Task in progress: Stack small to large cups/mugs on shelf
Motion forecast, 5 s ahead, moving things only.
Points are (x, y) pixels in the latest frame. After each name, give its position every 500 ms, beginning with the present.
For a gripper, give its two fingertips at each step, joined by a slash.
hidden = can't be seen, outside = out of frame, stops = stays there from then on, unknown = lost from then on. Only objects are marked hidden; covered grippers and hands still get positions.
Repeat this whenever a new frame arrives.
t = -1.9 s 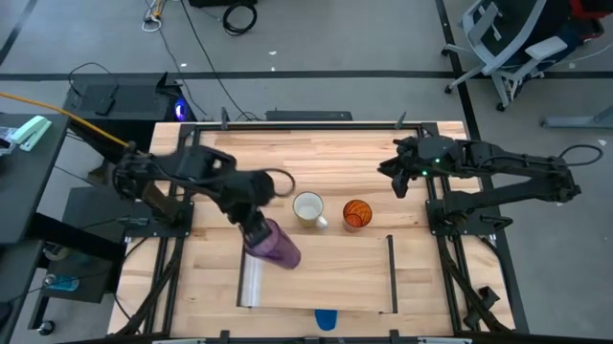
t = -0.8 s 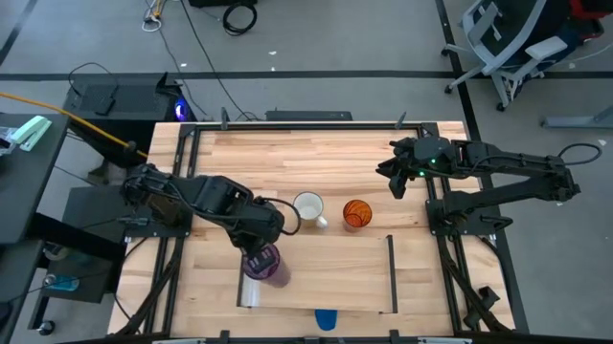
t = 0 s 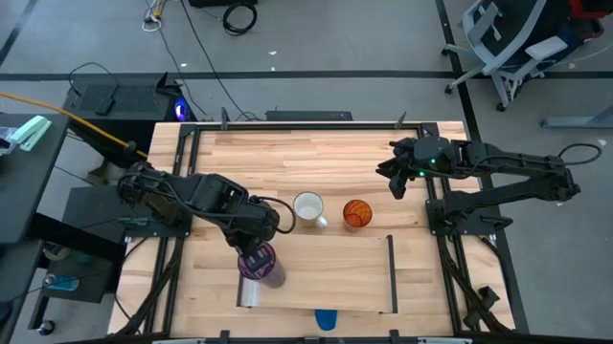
left gripper: (250, 266)/(266, 258) (249, 265)/(265, 257) (254, 265)/(270, 257) (256, 265)/(270, 257) (257, 263)/(268, 256) (252, 256)/(261, 251) (243, 229)/(250, 225) (233, 179)/(239, 174) (214, 121)/(217, 116) (217, 143)/(222, 139) (223, 154)/(228, 149)
right gripper: (377, 165)/(375, 171) (377, 165)/(375, 171) (377, 165)/(375, 171) (377, 165)/(375, 171) (377, 165)/(375, 171) (377, 165)/(375, 171) (377, 168)/(375, 174) (377, 176)/(375, 183) (377, 176)/(375, 183) (376, 175)/(374, 182) (356, 144)/(355, 150)

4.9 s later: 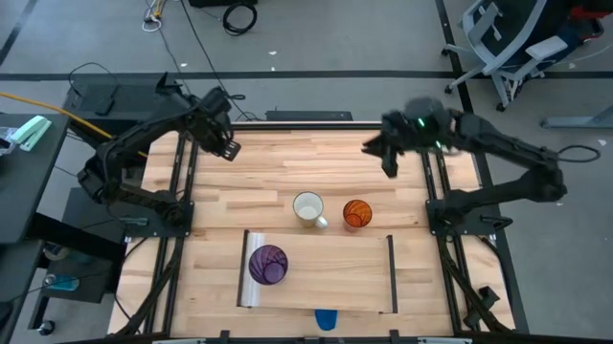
right gripper: (364, 145)/(362, 151) (325, 140)/(325, 146) (318, 158)/(320, 162) (312, 176)/(316, 179) (306, 194)/(311, 195) (306, 197)/(311, 198) (306, 202)/(312, 202) (305, 203)/(313, 203) (303, 204)/(316, 204) stops

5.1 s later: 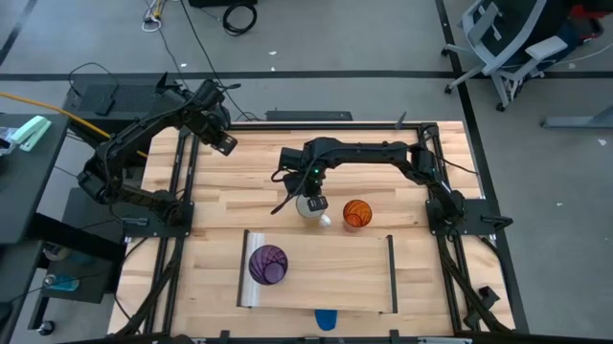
yellow and white mug: (311, 207) (309, 197) (316, 184) (322, 171) (327, 217) (327, 250) (325, 266) (323, 270) stops
right gripper: (304, 203)/(321, 203) (301, 193)/(318, 193) (310, 177)/(326, 181) (319, 161)/(334, 169) (324, 207)/(338, 216) (324, 241)/(338, 252) (320, 258)/(334, 269) (317, 264)/(332, 274) (316, 264)/(331, 274) stops

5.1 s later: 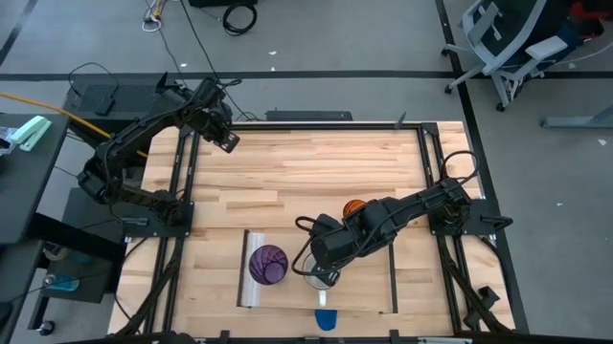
right gripper: (320, 267)/(327, 271) (322, 260)/(328, 265) (347, 225)/(352, 230) (377, 184)/(381, 189) (406, 143)/(410, 149) (381, 186)/(386, 191) (363, 198)/(369, 200) (360, 203)/(365, 204) (357, 207)/(363, 208) (354, 209)/(363, 209) (350, 209)/(365, 209)

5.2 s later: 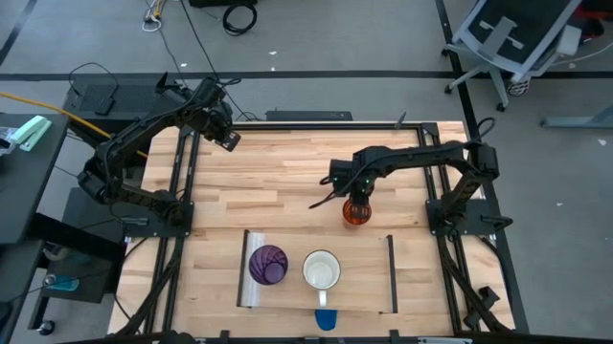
orange plastic cup: (356, 213) (359, 209) (355, 183) (371, 192) (392, 236) (384, 260) (380, 266) (380, 271) (379, 274) stops
right gripper: (349, 209)/(366, 209) (351, 205)/(368, 205) (350, 178)/(366, 183) (375, 180)/(387, 193) (397, 222)/(409, 237) (382, 251)/(395, 264) (377, 260)/(389, 272) (375, 264)/(387, 276) (374, 267)/(387, 279) stops

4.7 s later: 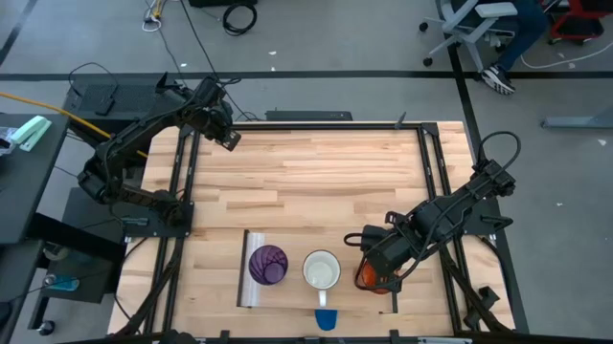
left gripper: (223, 143)/(228, 139) (223, 143)/(228, 139) (223, 143)/(228, 139) (223, 143)/(228, 139) (223, 143)/(228, 139) (223, 143)/(228, 138) (224, 143)/(229, 138) (229, 140)/(233, 135) (227, 125)/(229, 119) (204, 127)/(204, 122) (175, 135)/(173, 129)
right gripper: (374, 269)/(386, 281) (372, 270)/(384, 283) (372, 272)/(383, 282) (374, 273)/(382, 280) (373, 270)/(379, 276) (377, 256)/(381, 262) (396, 205)/(397, 212) (420, 170)/(420, 177) (430, 163)/(435, 172) (427, 158)/(427, 173) (445, 165)/(453, 176)

